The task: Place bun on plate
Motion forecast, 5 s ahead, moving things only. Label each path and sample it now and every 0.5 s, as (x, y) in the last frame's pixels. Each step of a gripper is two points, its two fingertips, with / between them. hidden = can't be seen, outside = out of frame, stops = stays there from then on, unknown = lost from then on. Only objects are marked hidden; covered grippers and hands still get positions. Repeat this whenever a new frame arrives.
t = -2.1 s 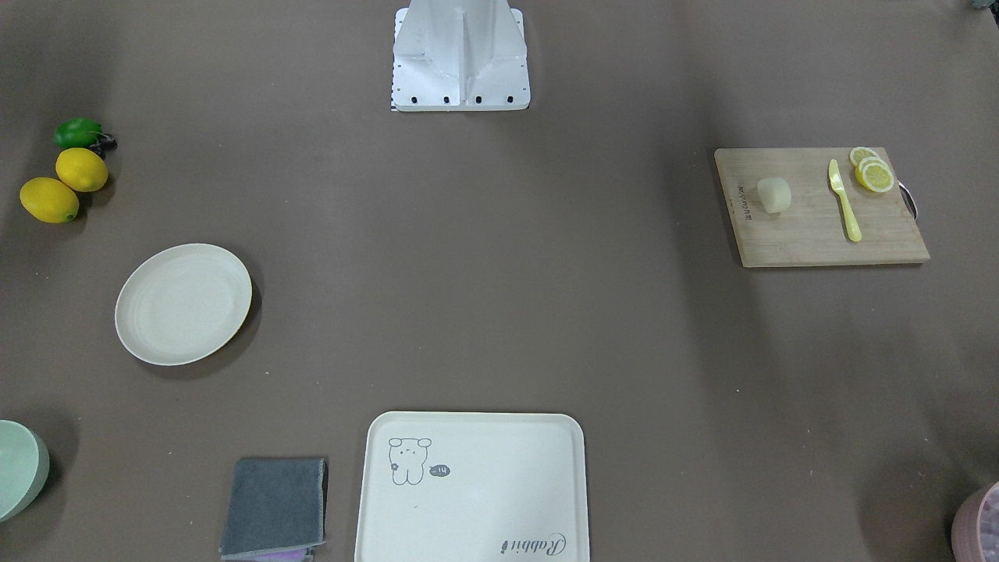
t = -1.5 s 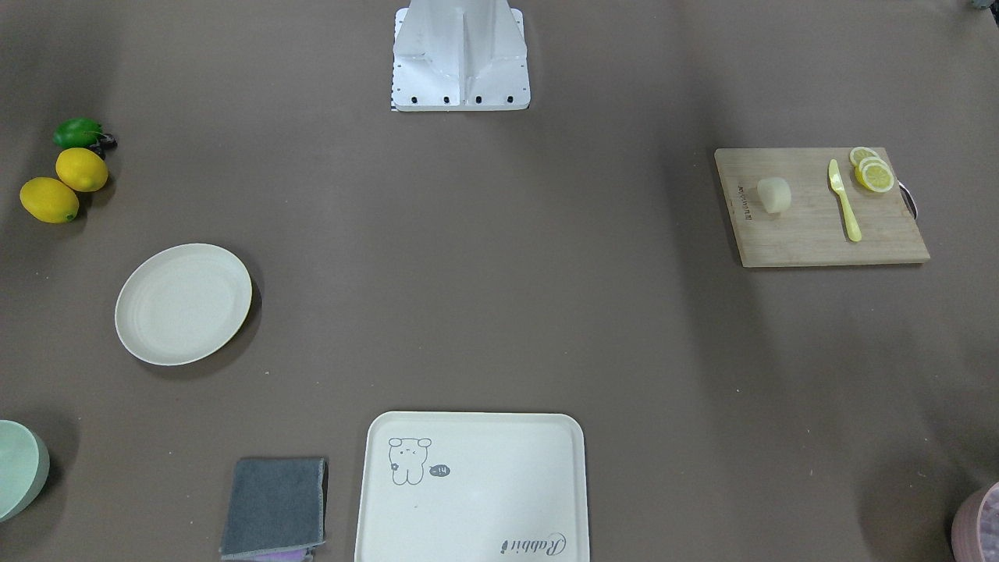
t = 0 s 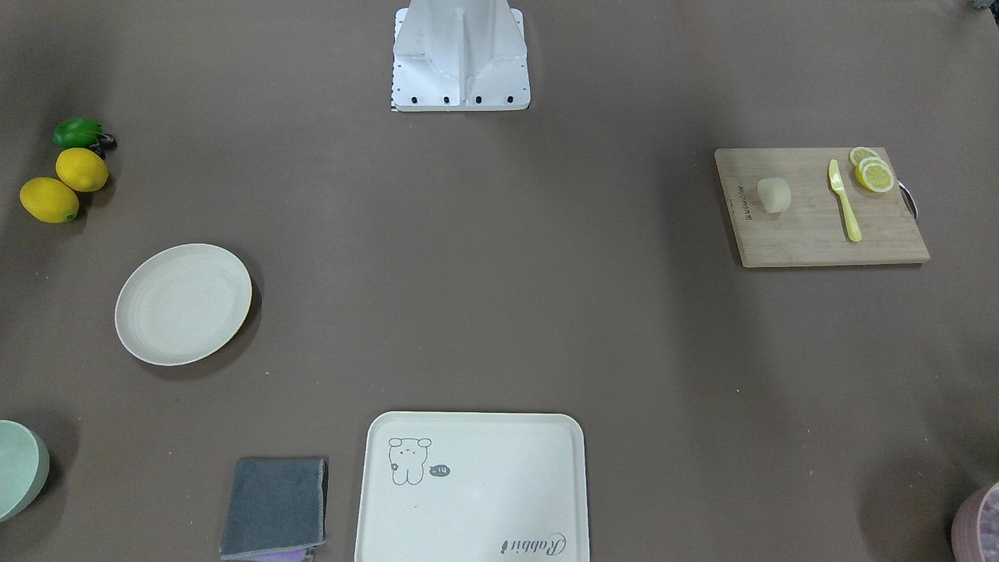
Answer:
round white plate: (183, 304) (183, 304) (183, 304) (183, 304) (183, 304) (193, 294) (205, 282) (271, 282) (342, 279) (417, 265) (493, 251)
robot's right gripper: outside outside (117, 265)/(66, 264) (151, 279)/(108, 276) (154, 284)/(120, 281) (155, 284)/(130, 281) (155, 280)/(149, 279) (194, 268)/(191, 268) (318, 259)/(316, 259) (433, 225)/(431, 224) (461, 225)/(458, 225)

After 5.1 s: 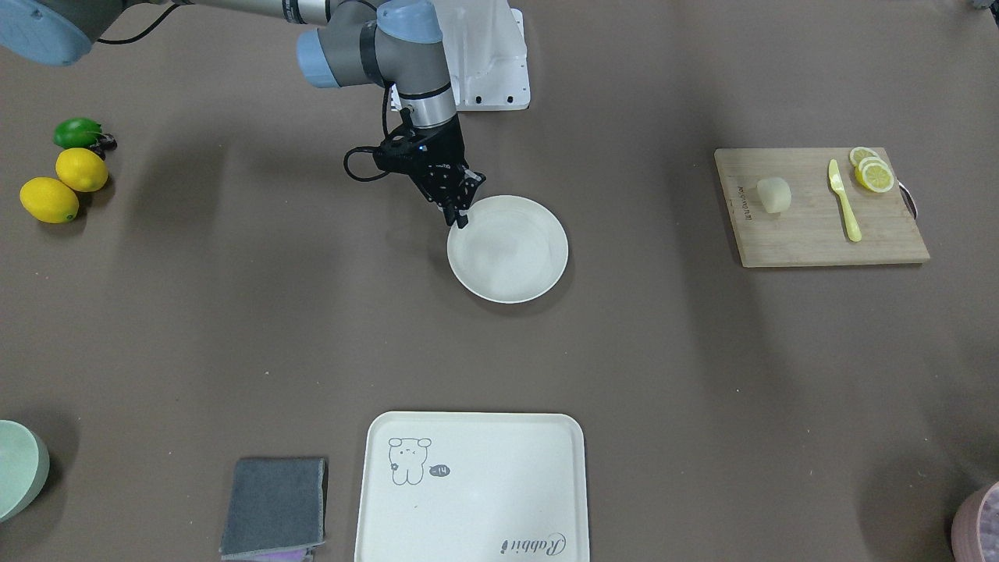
pale bun: (773, 194) (773, 194) (773, 194) (773, 194) (773, 194) (773, 194) (765, 196) (728, 205) (692, 215) (652, 224) (598, 230)
robot's left gripper: outside outside (946, 182)/(892, 168) (869, 190)/(815, 184) (819, 205)/(769, 202) (808, 207)/(761, 204) (791, 203)/(755, 199) (774, 202)/(759, 200) (746, 201)/(735, 199) (638, 233)/(627, 231) (523, 239)/(511, 237)
robot's right gripper: (463, 227)/(456, 226) (444, 223)/(397, 214) (274, 227)/(213, 221) (7, 194)/outside outside outside stops

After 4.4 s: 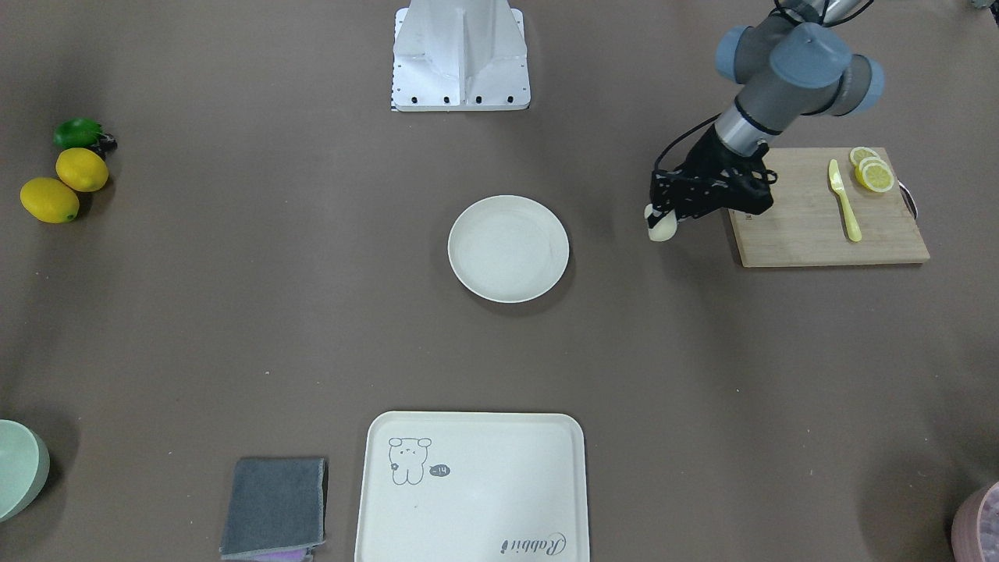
pale bun: (662, 223) (608, 229) (555, 235) (501, 240) stops
robot's left gripper: (664, 229)/(653, 226) (536, 239)/(524, 237) (513, 242)/(492, 238) (527, 240)/(482, 232) (584, 219)/(530, 213) (810, 206)/(738, 202) outside outside outside outside outside

